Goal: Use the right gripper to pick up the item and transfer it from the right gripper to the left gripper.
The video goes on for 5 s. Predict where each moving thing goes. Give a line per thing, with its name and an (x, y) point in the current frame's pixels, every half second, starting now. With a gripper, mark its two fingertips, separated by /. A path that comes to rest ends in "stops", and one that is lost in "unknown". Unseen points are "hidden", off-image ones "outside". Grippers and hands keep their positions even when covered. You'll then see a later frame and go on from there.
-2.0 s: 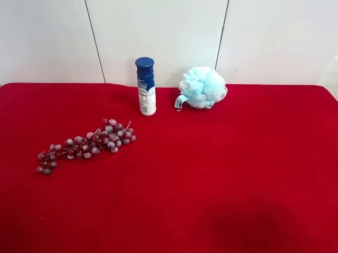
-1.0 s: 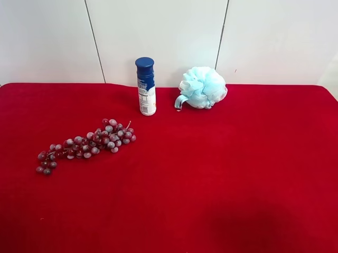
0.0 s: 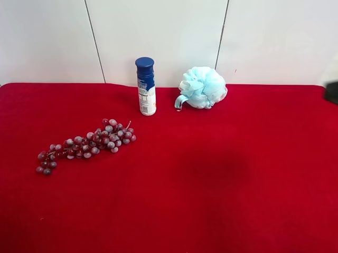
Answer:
light blue bath pouf: (203, 88) (203, 88) (203, 88) (203, 88) (202, 88) (201, 87) (198, 83) (189, 72) (179, 66) (155, 71) (132, 75)
right gripper: (324, 95)/(327, 86) (252, 84)/(258, 76) (209, 82)/(215, 74) (196, 81)/(203, 74) (192, 86)/(198, 79) (195, 83)/(197, 80) (193, 79)/(195, 76) (184, 66)/(186, 63) (177, 61)/(179, 58) (154, 66)/(156, 63) (131, 71)/(133, 68)

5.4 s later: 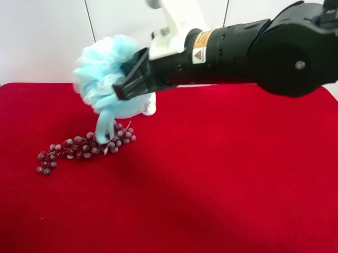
light blue bath pouf: (112, 79) (106, 90) (88, 105) (86, 103) (84, 99) (82, 94) (82, 92) (82, 93) (84, 92) stops
left gripper: outside outside outside (49, 142)/(15, 116) (64, 131)/(37, 107) (79, 120)/(59, 98) (81, 113)/(72, 100) (78, 112)/(75, 104) stops
right gripper: (113, 75)/(115, 72) (107, 86)/(109, 82) (89, 99)/(92, 95) (87, 98)/(89, 94) (85, 94)/(87, 90) (83, 90)/(85, 85) (82, 88)/(84, 84) (80, 90)/(90, 82) (82, 100)/(112, 81) (92, 116)/(134, 89) (93, 117)/(137, 90)

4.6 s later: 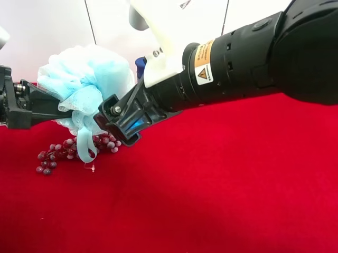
light blue bath pouf: (86, 92) (86, 92) (86, 91) (86, 92) (84, 91) (93, 77) (151, 77) (137, 65) (98, 63) (101, 89) (100, 96)
left gripper: (77, 111)/(74, 104) (77, 111)/(74, 104) (77, 111)/(74, 104) (77, 112)/(74, 105) (76, 111)/(74, 104) (85, 98)/(83, 91) (134, 94)/(134, 87) (129, 76)/(129, 70) (93, 70)/(94, 65) (98, 93)/(100, 87) (103, 102)/(105, 90)
right gripper: (94, 118)/(136, 90) (92, 117)/(137, 90) (104, 124)/(146, 95) (157, 134)/(199, 95) outside outside outside outside outside outside outside

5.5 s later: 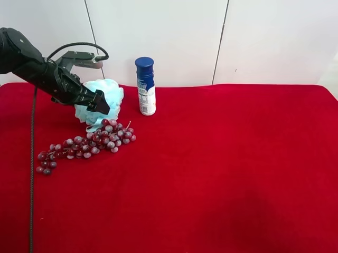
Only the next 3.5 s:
left gripper: (108, 112)/(111, 94) (105, 111)/(106, 93) (53, 91)/(52, 79) outside outside outside outside outside

